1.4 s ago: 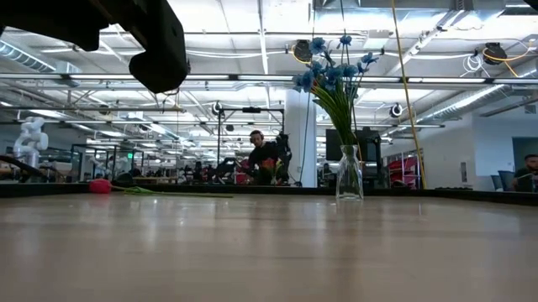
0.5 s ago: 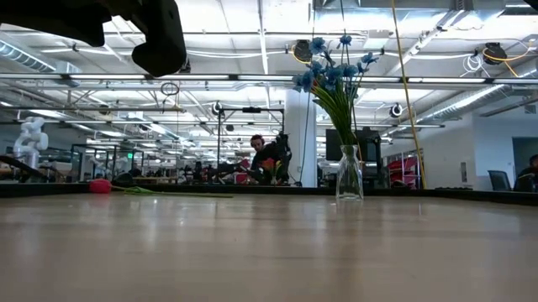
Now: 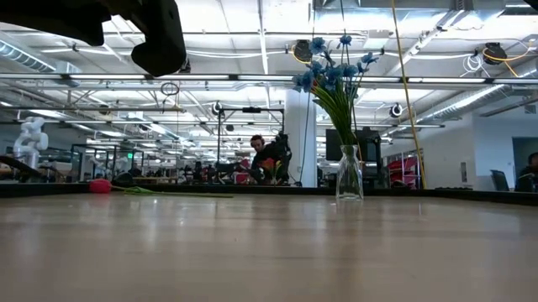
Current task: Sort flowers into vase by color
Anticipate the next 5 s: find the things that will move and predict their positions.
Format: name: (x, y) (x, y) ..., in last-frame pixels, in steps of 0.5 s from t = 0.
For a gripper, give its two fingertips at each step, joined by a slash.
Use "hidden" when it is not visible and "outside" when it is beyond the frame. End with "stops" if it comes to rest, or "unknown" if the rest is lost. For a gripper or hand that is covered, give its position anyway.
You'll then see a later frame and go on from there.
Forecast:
robot's left gripper: outside outside outside outside outside outside outside outside (95, 149)/(89, 149) (129, 116)/(126, 114) (164, 112)/(167, 109)
robot's right gripper: outside outside outside outside outside outside (434, 95)/(433, 106) (404, 161)/(404, 161) (274, 96)/(274, 96) (223, 117)/(223, 117) (273, 166)/(273, 166)

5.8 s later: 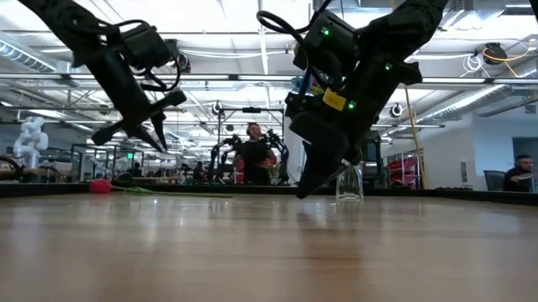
robot's left gripper: (163, 151)/(167, 149) (149, 158)/(163, 151) (125, 186)/(140, 181) (133, 192)/(145, 186) (129, 196)/(141, 190) (123, 202)/(136, 198) (133, 179)/(142, 175) (122, 180)/(128, 177) (115, 187)/(121, 184) (119, 196)/(124, 193) (121, 197)/(124, 196)
robot's right gripper: (298, 195)/(298, 195) (305, 203)/(305, 203) (305, 204)/(305, 204) (307, 207)/(307, 207) (307, 208)/(307, 208) (303, 206)/(303, 206) (300, 204)/(300, 204) stops

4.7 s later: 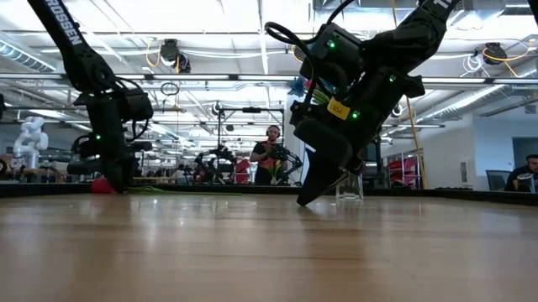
red tulip with green stem: (156, 191) (152, 192) (176, 149) (200, 106) (222, 68) (229, 59) (238, 48) (251, 37) (256, 34) (263, 31) (266, 30)
robot's left gripper: (120, 196)/(127, 193) (122, 196)/(123, 196) (160, 151)/(161, 151) (196, 85)/(197, 85) (224, 19)/(224, 19) (238, 9)/(238, 8) outside outside outside outside outside
robot's right gripper: (300, 204)/(300, 204) (300, 204)/(300, 204) (300, 205)/(300, 205) (318, 141)/(318, 141) (329, 65)/(329, 65) (305, 24)/(305, 24) outside outside outside outside/(259, 3) (251, 1)/(252, 3)

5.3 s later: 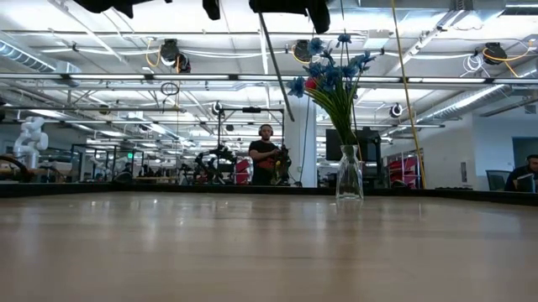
red tulip with green stem: (266, 32) (314, 28) (363, 32) (403, 46) (404, 47) (409, 39) (404, 47) (392, 59) (381, 56) (370, 68) (362, 84)
robot's left gripper: outside outside outside (205, 9)/outside (206, 14)/(204, 5) (206, 14)/(204, 5) (208, 18)/(208, 9) (209, 25)/(209, 17) stops
robot's right gripper: (253, 5)/(253, 6) outside outside (400, 45)/(400, 45) (391, 70)/(391, 70) (415, 19)/(415, 19) (398, 47)/(398, 47) (389, 58)/(389, 58) (376, 55)/(376, 55) (368, 58)/(368, 58) (358, 76)/(358, 76)

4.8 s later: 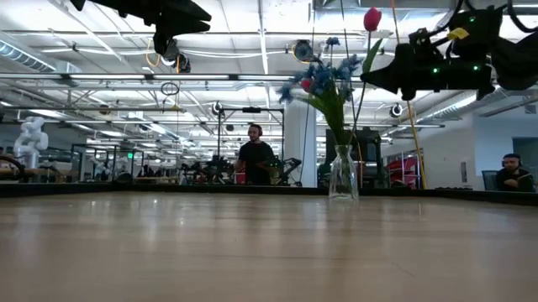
red tulip with green stem: (366, 77) (357, 95) (352, 114) stops
robot's left gripper: (209, 28)/(210, 19) (209, 30)/(210, 22) (212, 39)/(213, 31) (212, 39)/(214, 31) (212, 39)/(214, 31) (209, 48)/(209, 43) (193, 88)/(192, 84) (158, 81)/(151, 75) (135, 29)/(125, 21) (128, 36)/(119, 28) (132, 66)/(124, 61)
robot's right gripper: (361, 74)/(361, 74) (354, 89)/(354, 89) (347, 111)/(347, 111) (347, 106)/(348, 109) (356, 107)/(361, 112) (373, 70)/(373, 81) (365, 61)/(365, 62) (352, 68)/(351, 68) (350, 74)/(350, 74) (348, 77)/(348, 77) (353, 81)/(353, 81)

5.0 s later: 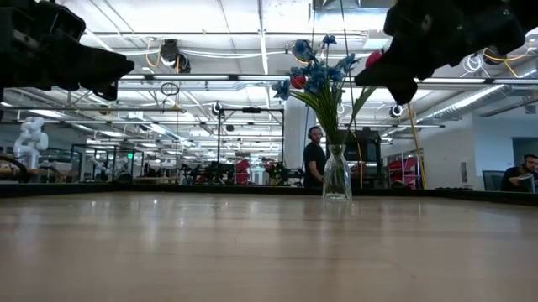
robot's left gripper: (132, 66)/(124, 61) (144, 77)/(140, 73) (144, 77)/(140, 73) (144, 78)/(140, 73) (142, 81)/(138, 74) (133, 74)/(126, 67) stops
robot's right gripper: (353, 81)/(353, 81) (365, 95)/(365, 95) (370, 98)/(370, 98) (371, 99)/(371, 99) (366, 101)/(366, 101) (366, 101)/(366, 101) (386, 101)/(386, 101) (411, 96)/(411, 96) (426, 95)/(426, 95) (427, 87)/(427, 87) (427, 87)/(427, 87)

